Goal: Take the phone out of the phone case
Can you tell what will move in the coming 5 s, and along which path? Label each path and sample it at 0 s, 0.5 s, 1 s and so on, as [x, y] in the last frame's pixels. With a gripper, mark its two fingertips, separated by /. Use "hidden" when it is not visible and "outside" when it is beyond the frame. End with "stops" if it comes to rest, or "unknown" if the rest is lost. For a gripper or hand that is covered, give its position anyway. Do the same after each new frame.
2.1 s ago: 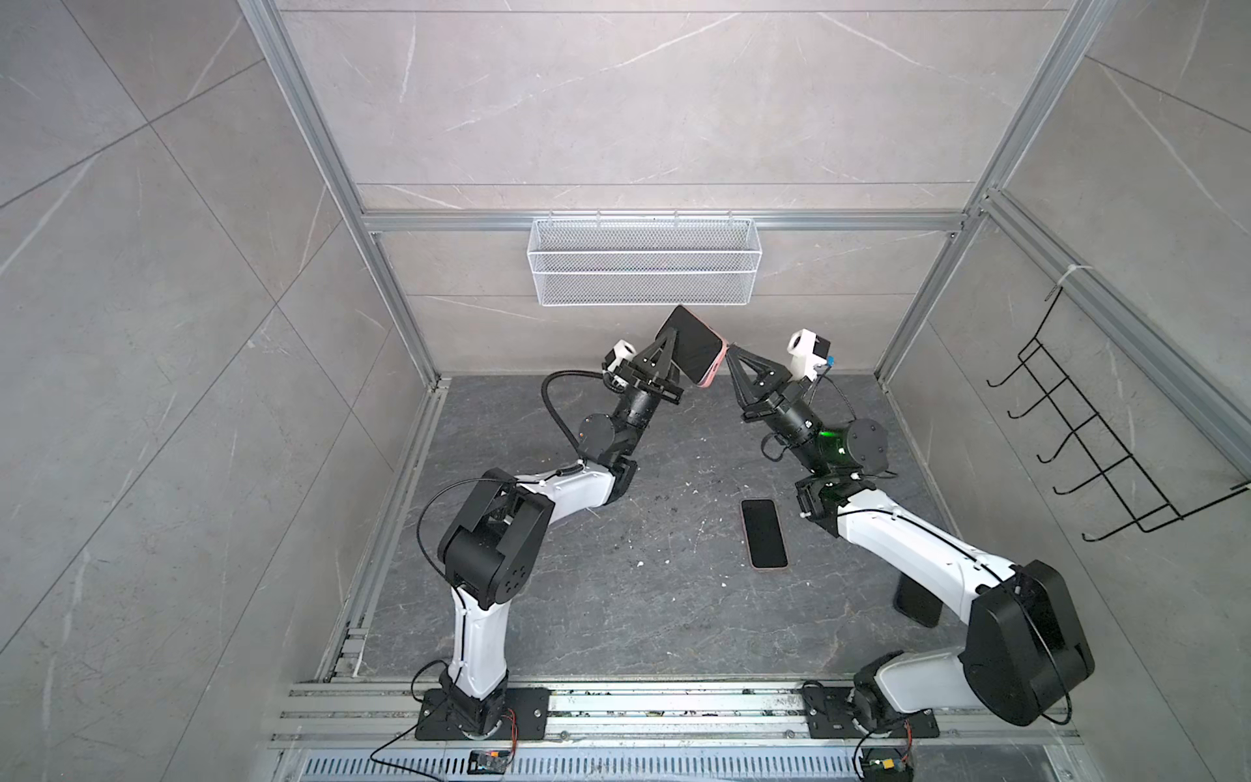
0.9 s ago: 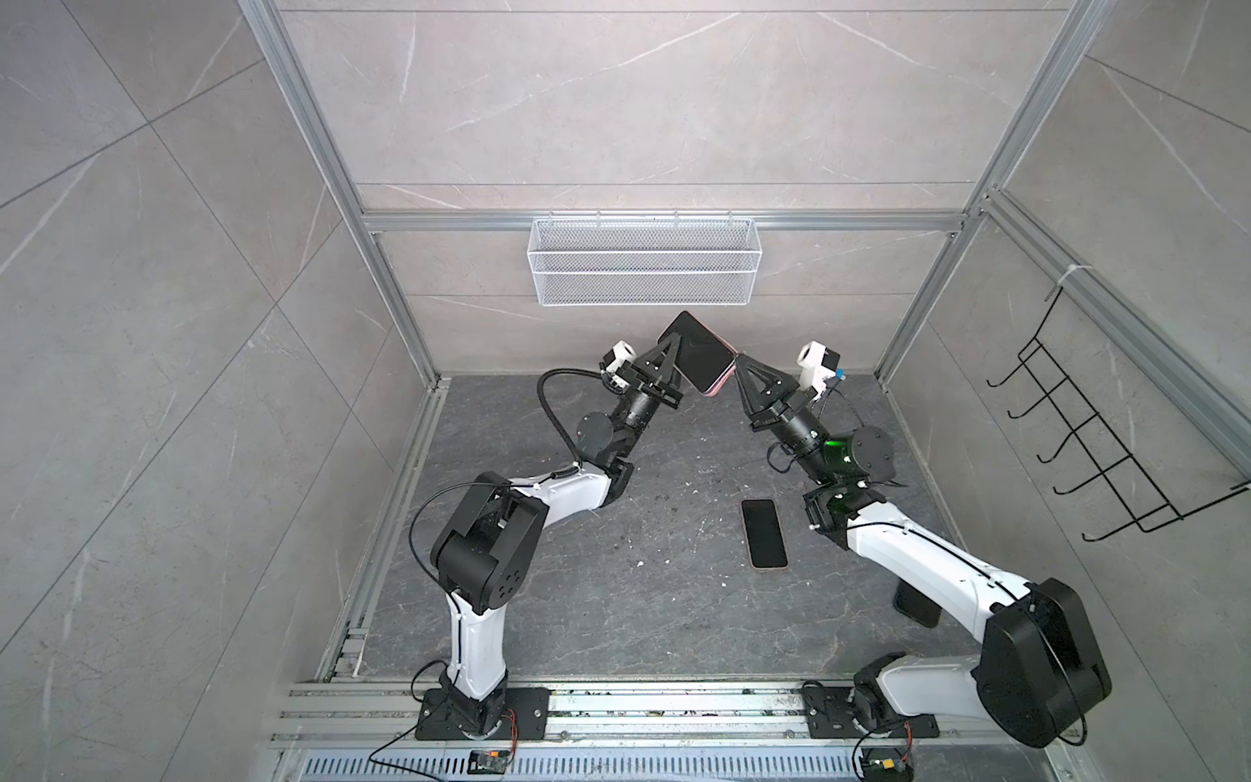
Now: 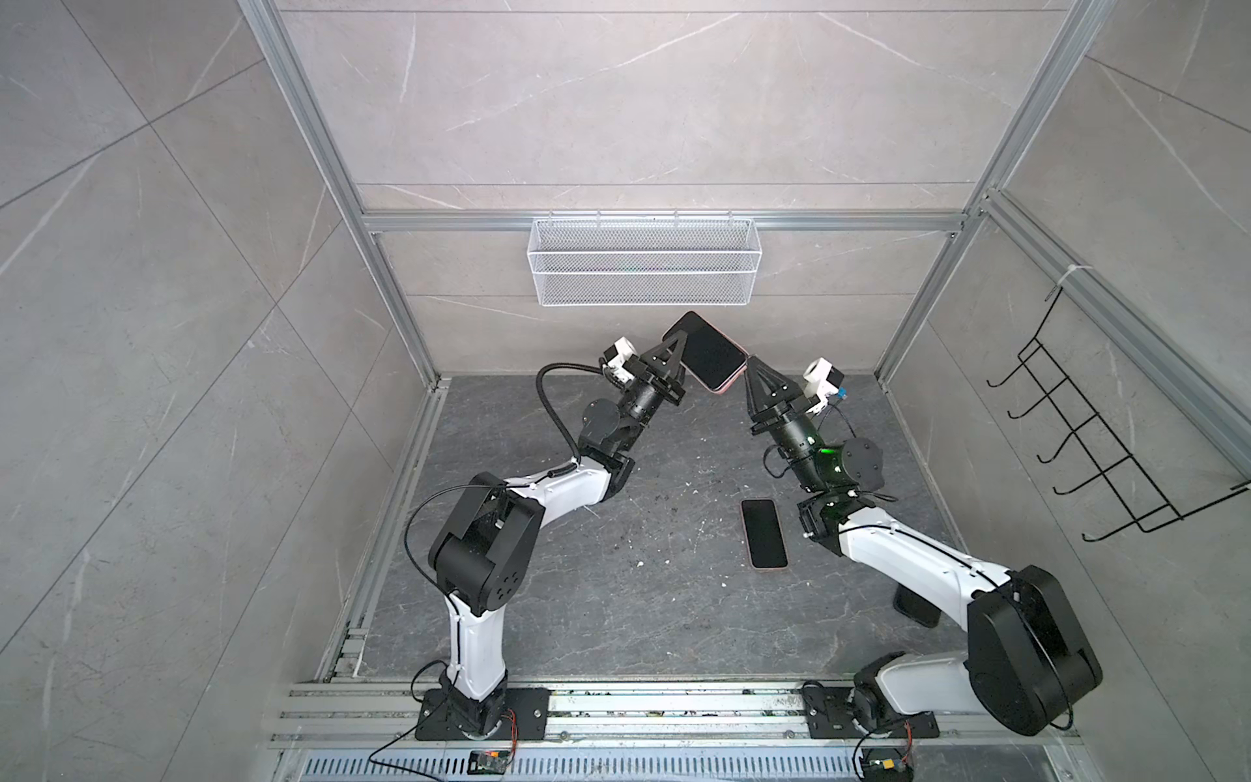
black smartphone: [706, 352] [710, 348] [720, 351] [710, 371] [697, 393] [700, 411] [706, 417] [712, 419] [717, 428] [716, 453] [717, 465]
salmon pink phone case: [706, 352] [710, 350] [720, 353] [710, 373] [697, 395] [700, 411] [706, 417] [712, 421] [717, 430] [717, 456] [719, 469]
robot's left gripper: [693, 338]/[691, 335] [695, 333]/[693, 330] [705, 326]/[703, 323] [700, 347]/[698, 345] [681, 368]/[680, 365] [693, 386]/[692, 383] [700, 391]/[699, 389] [709, 394]/[708, 391] [712, 404]/[711, 401] [701, 436]/[708, 415] [683, 436]/[707, 429]
robot's right gripper: [746, 361]/[743, 363] [749, 363]/[747, 365] [733, 386]/[730, 390] [745, 407]/[734, 429] [760, 446]/[766, 465] [745, 450]/[750, 461] [736, 453]/[740, 463] [734, 450]/[736, 459] [732, 454]/[732, 456] [733, 473]/[733, 476] [734, 483]/[735, 486]

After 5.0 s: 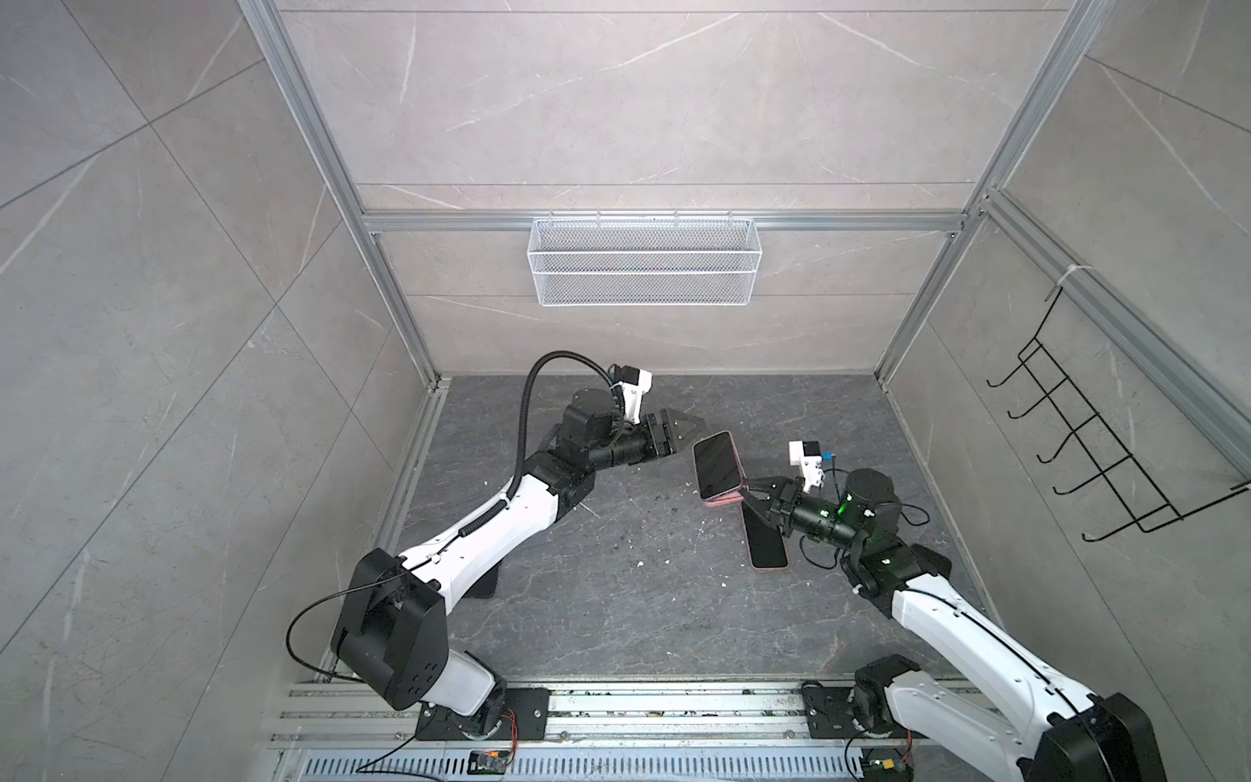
black smartphone: [717, 465] [716, 467] [714, 471] [712, 471] hidden hidden [676, 506] [663, 534] [652, 553] stops
salmon pink phone case: [719, 469] [720, 471] [721, 473] [723, 474] [722, 482] [720, 492] [723, 509] [716, 525] [705, 536] [697, 547] [687, 555]
robot's left gripper: [682, 434]/[705, 426] [717, 465]/[751, 489] [710, 476]/[737, 503] [710, 471]/[734, 494] [714, 482]/[723, 491] [709, 490]/[712, 493] [692, 484]/[695, 488] [651, 537]/[653, 540] [655, 565]/[656, 568] [652, 574]/[656, 586] [639, 571]/[653, 604]
robot's right gripper: [734, 483]/[735, 486] [734, 484]/[735, 487] [734, 488]/[735, 491] [737, 488]/[738, 491] [734, 492]/[735, 495] [732, 499]/[732, 502] [736, 529]/[738, 533] [736, 537]/[738, 540] [711, 558]/[714, 561] [712, 574]/[715, 577] [705, 575]/[708, 578]

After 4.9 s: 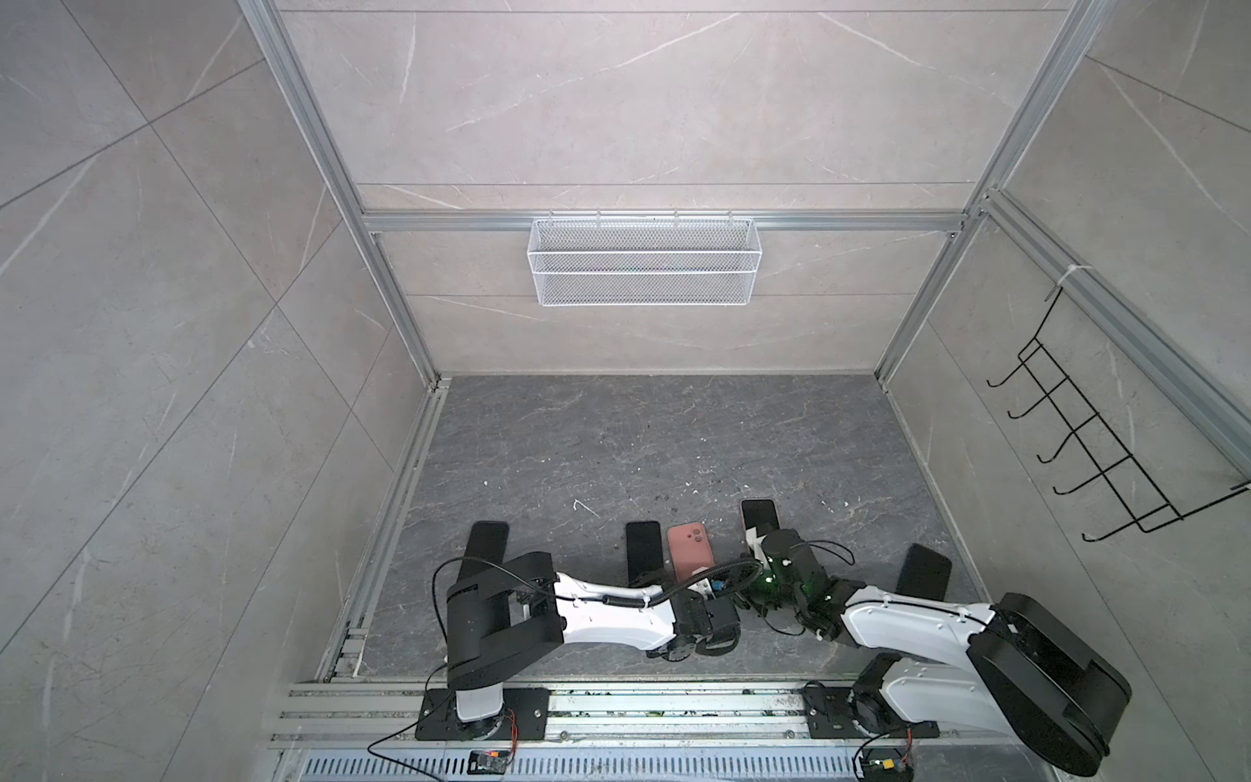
salmon pink phone case: [690, 555] [677, 556] [665, 557] stops
phone in pale pink case: [764, 532] [764, 532] [764, 532] [764, 532] [764, 532] [764, 532] [764, 532] [764, 532] [762, 532] [760, 532] [739, 541]
robot's left gripper: [643, 575]/[653, 600] [612, 543]/[657, 577] [578, 546]/[634, 559] [577, 552]/[633, 561] [596, 553]/[649, 562] [622, 553]/[674, 564] [623, 553]/[675, 564] [627, 552]/[678, 563] [631, 552]/[682, 563] [636, 543]/[686, 549] [664, 523]/[704, 516]
robot's right gripper: [708, 577]/[710, 581] [700, 575]/[703, 579] [678, 578]/[681, 581] [660, 578]/[683, 597] [727, 553]/[777, 568] [742, 554]/[792, 550] [740, 552]/[786, 546] [743, 549]/[788, 544] [742, 549]/[781, 545] [743, 548]/[778, 546] [730, 558]/[762, 558]

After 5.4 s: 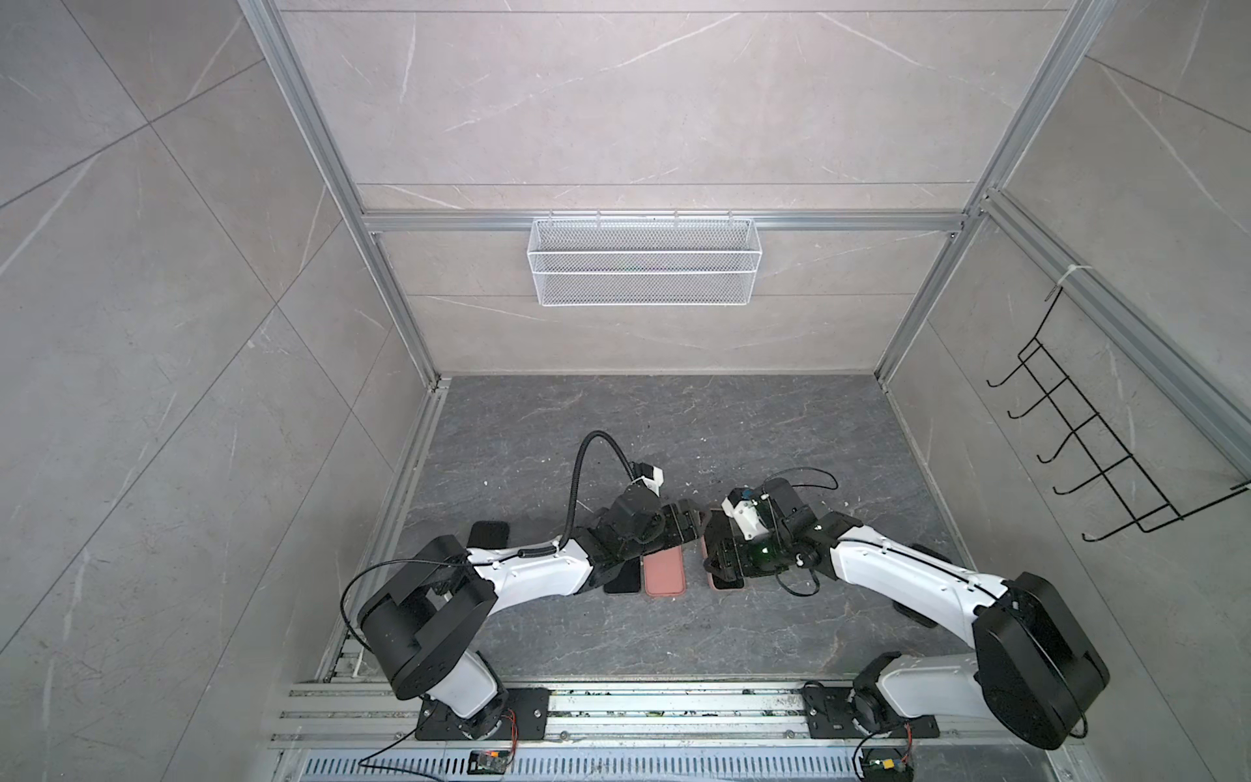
phone in pale pink case: [721, 549] [713, 551] [672, 512] [664, 484] [665, 465] stops
robot's left gripper: [679, 526]/[710, 514] [694, 528]/[703, 524] [664, 502]/[666, 500] [636, 449]/[636, 446] stops
robot's right gripper: [707, 566]/[736, 562] [698, 569]/[726, 564] [704, 542]/[730, 545] [689, 513]/[697, 525] [684, 502]/[686, 509] [683, 503]/[684, 506] [678, 523]/[680, 524] [692, 532]/[705, 528] [709, 529]/[725, 524] [672, 509]/[679, 512] [674, 505]/[676, 507]

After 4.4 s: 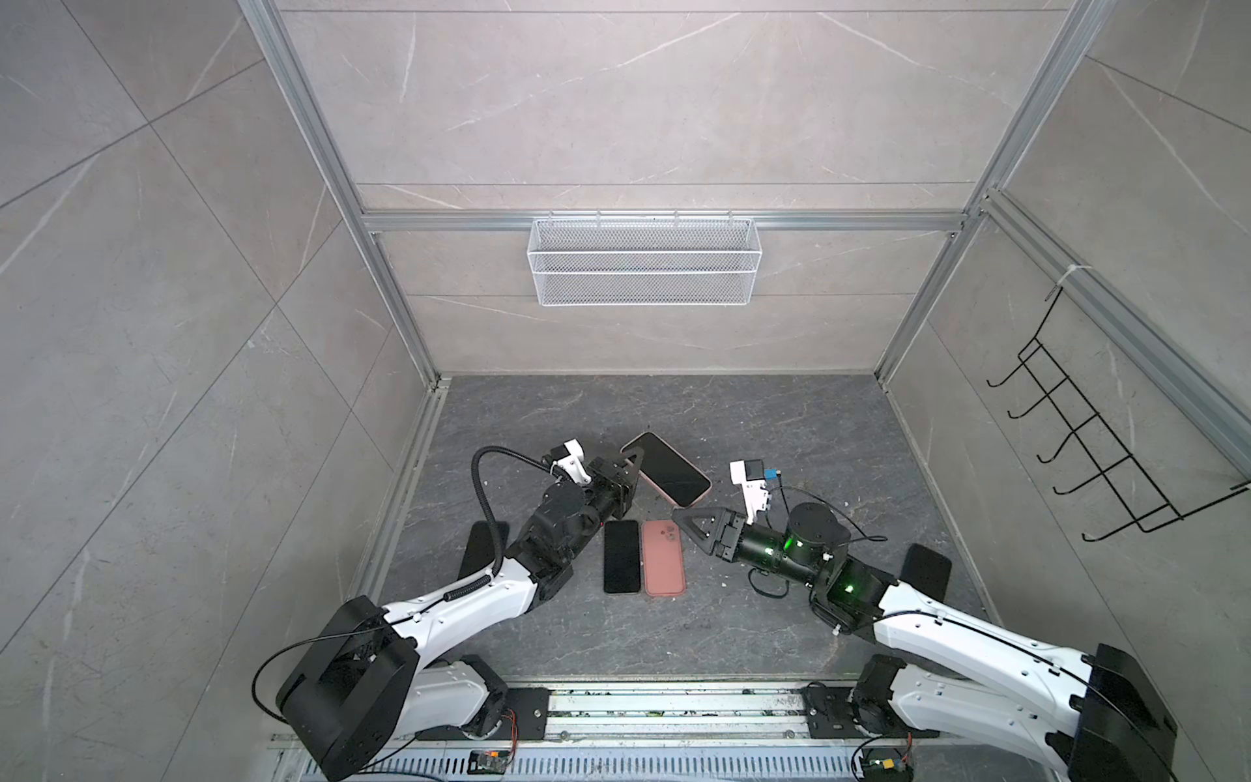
robot's left gripper: [641, 453]/[641, 450] [641, 452]/[641, 449] [641, 450]/[641, 447] [643, 454]/[643, 451] [649, 449]/[649, 446] [649, 448]/[649, 444] [648, 449]/[648, 446] [648, 448]/[648, 445] [660, 447]/[660, 444] [661, 443]/[661, 439] [666, 426]/[666, 423]
robot's right gripper: [673, 514]/[683, 516] [674, 505]/[677, 508] [676, 505]/[677, 507] [678, 508]/[681, 508] [693, 516]/[707, 511] [685, 505]/[692, 507] [684, 494]/[684, 497] [684, 498]/[684, 499] [693, 505]/[695, 503] [709, 517]/[720, 512] [732, 510]/[748, 503]

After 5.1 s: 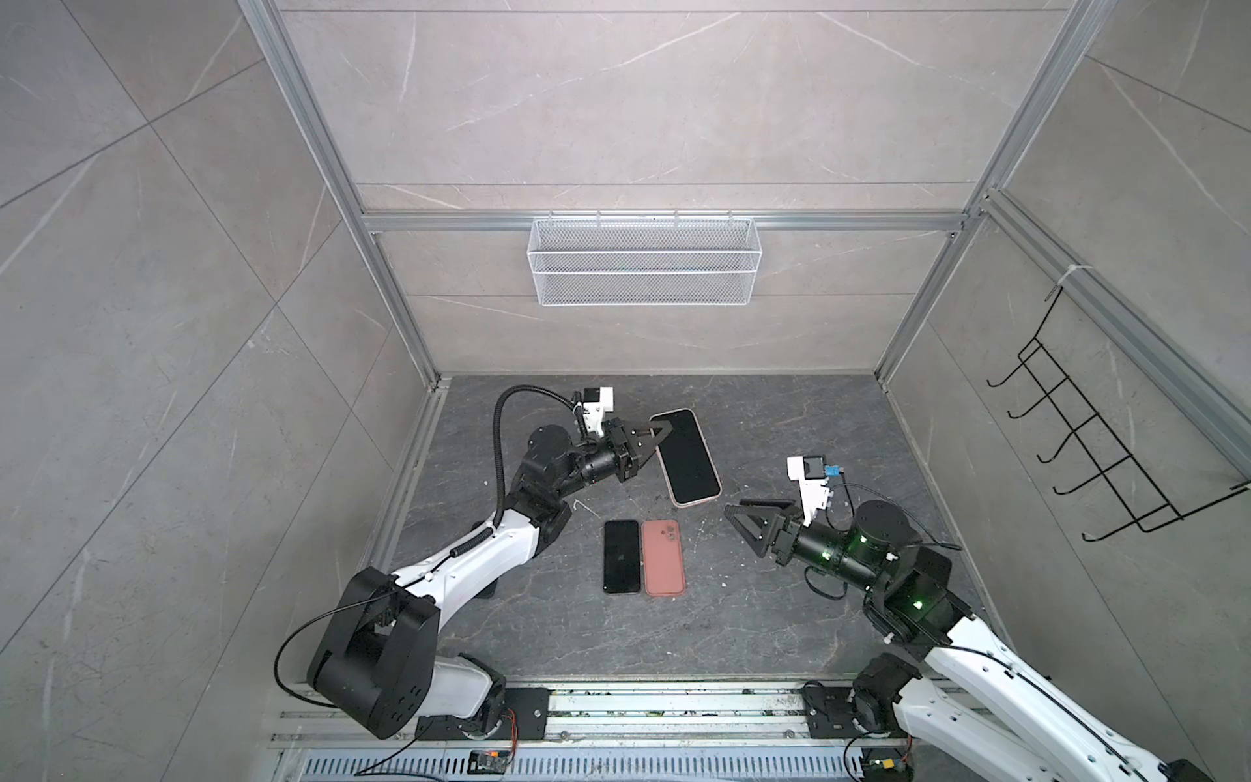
phone in pale pink case: [686, 457] [686, 454] [686, 449] [688, 420] [689, 371] [692, 342] [716, 362] [710, 368] stops
robot's left gripper: [669, 429]/[670, 426] [672, 424]/[672, 422] [673, 421]/[673, 419] [680, 390]/[679, 388] [682, 340]/[679, 338] [683, 312]/[680, 310] [709, 327]/[707, 325] [700, 340]/[698, 338] stops
robot's right gripper: [725, 510]/[740, 503] [710, 496]/[714, 493] [714, 488]/[715, 487] [711, 449]/[711, 449] [711, 403]/[708, 403] [725, 370]/[718, 370] [742, 341]/[736, 343] [773, 372]/[763, 378] [752, 409]/[750, 415] [742, 414]/[740, 420] [739, 415]/[737, 420]

